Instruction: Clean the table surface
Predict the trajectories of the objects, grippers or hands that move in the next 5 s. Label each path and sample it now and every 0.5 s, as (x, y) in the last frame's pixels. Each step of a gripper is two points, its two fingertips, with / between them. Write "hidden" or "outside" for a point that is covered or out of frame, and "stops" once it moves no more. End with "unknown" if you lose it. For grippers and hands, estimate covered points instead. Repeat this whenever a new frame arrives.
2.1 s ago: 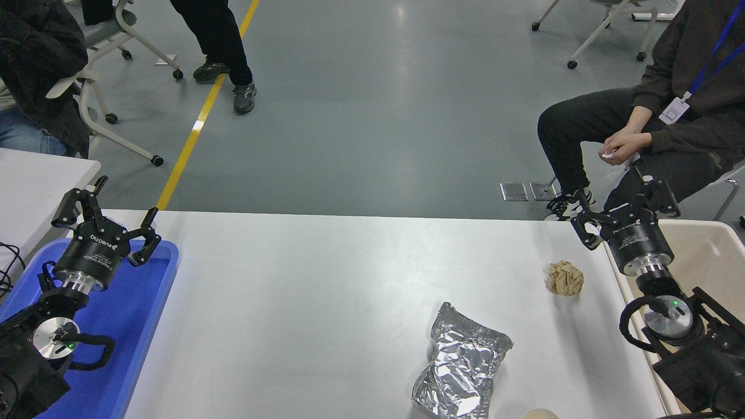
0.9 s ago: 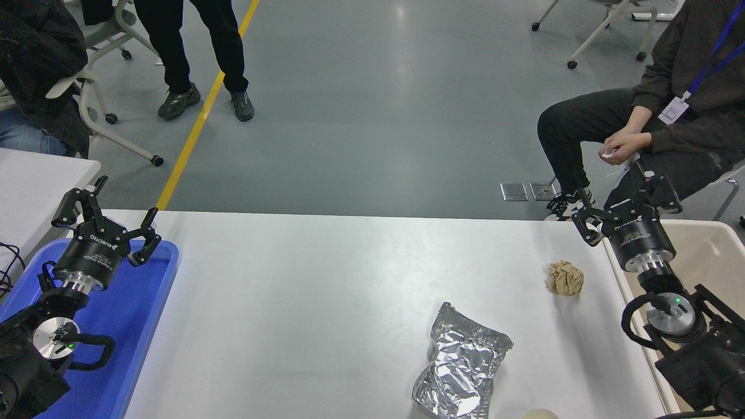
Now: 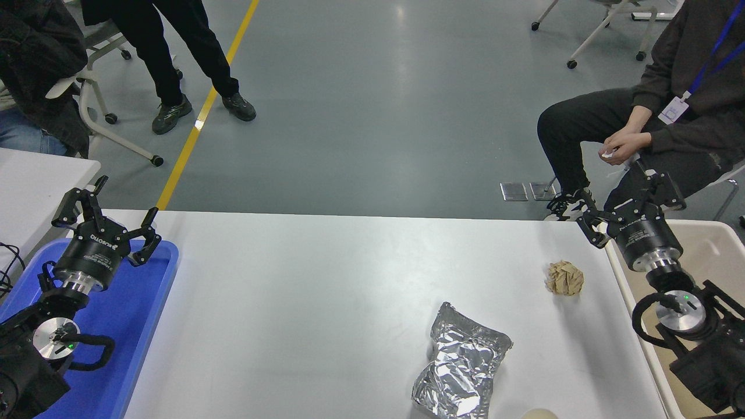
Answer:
robot's right gripper: (638, 160)/(589, 187) (629, 148)/(590, 186) (580, 165)/(561, 209) (538, 221)/(539, 260) (517, 286)/(536, 303) (524, 356)/(552, 351) (552, 413)/(584, 401) outside outside outside outside

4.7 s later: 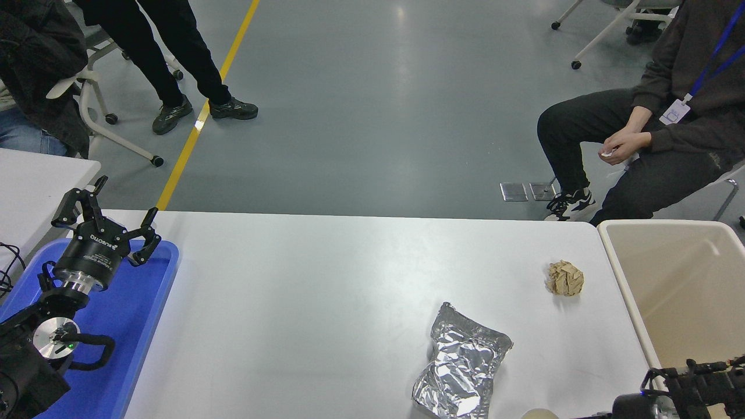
white paper cup: (539, 418) (540, 418) (547, 418) (574, 371) (602, 300) (635, 253) (675, 235) (712, 235) (733, 267) (734, 292) (729, 302)
robot's right gripper: outside outside outside (584, 373)/(584, 373) (614, 292)/(614, 292) (649, 244)/(649, 244) (700, 225)/(700, 225) (742, 230)/(742, 230) outside outside outside

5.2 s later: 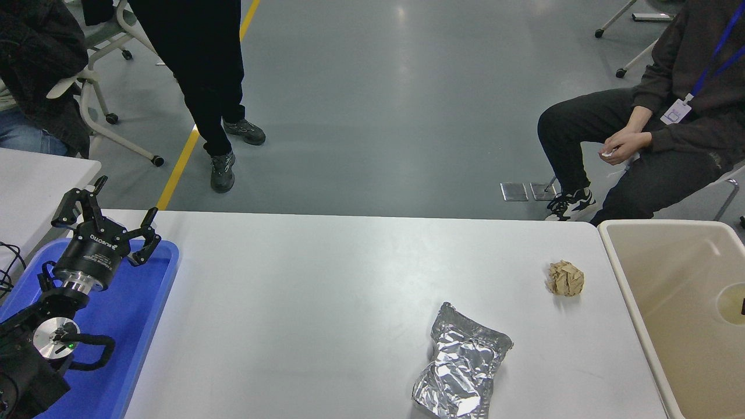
white paper cup: (728, 305) (688, 350) hidden hidden hidden hidden hidden hidden hidden hidden hidden
robot's right gripper: outside (731, 304)/outside (735, 300)/outside (737, 278)/outside (731, 239)/outside (732, 192)/(700, 232) (708, 175)/(657, 210) (671, 179)/(625, 214) (630, 172)/(594, 213) (577, 188)/(569, 233) (533, 255)/(553, 283)

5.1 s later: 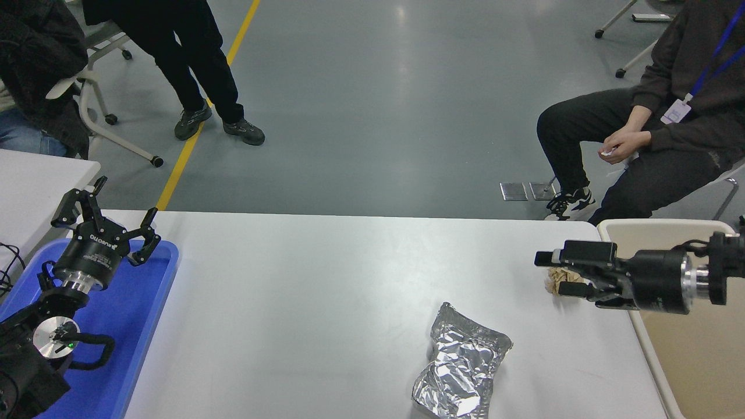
silver foil bag: (461, 365) (461, 365) (461, 365) (461, 365) (461, 365) (461, 365) (461, 365) (460, 366) (455, 367) (450, 369) (445, 372)
robot's right gripper: (528, 267)/(552, 290) (532, 297)/(568, 303) (518, 330)/(556, 346) (485, 345)/(520, 371) (482, 346)/(518, 368) (467, 352)/(498, 371) (468, 364)/(492, 377) (466, 362)/(489, 375) (472, 370)/(481, 374) (478, 382)/(478, 382) (472, 384)/(472, 384)

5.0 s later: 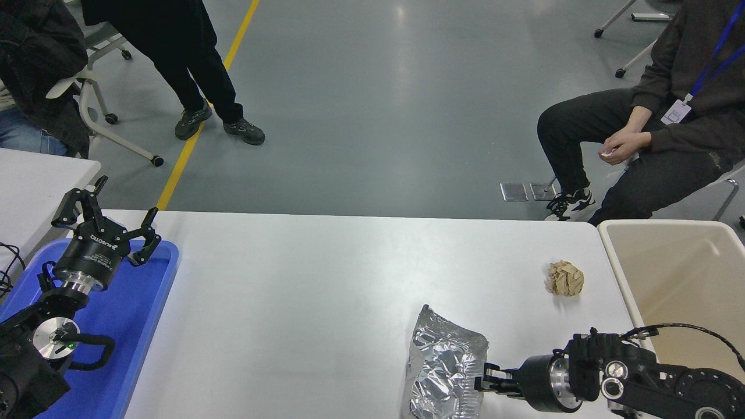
silver foil bag: (445, 372) (481, 341) (532, 302) (585, 266) (626, 249) (659, 243) (686, 256) (701, 278) (712, 296) stops
robot's right gripper: (472, 384)/(472, 384) (498, 356)/(498, 356) (557, 307)/(557, 307) (614, 271)/(614, 271) (658, 255)/(658, 255) (688, 256)/(688, 256) (716, 271)/(716, 271) (734, 300)/(734, 300) outside outside outside

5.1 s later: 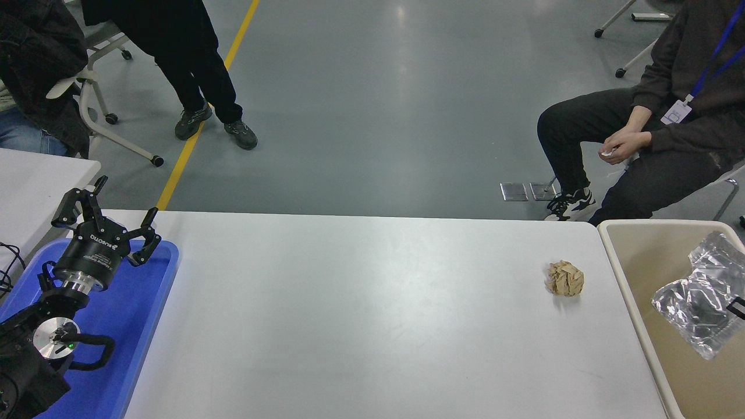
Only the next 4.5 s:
robot's right gripper: outside (728, 300)/outside (741, 305)/outside outside outside outside/(708, 245) (685, 182)/(639, 215) (642, 173)/(597, 203) (617, 172)/(577, 203) (580, 172)/(558, 215)

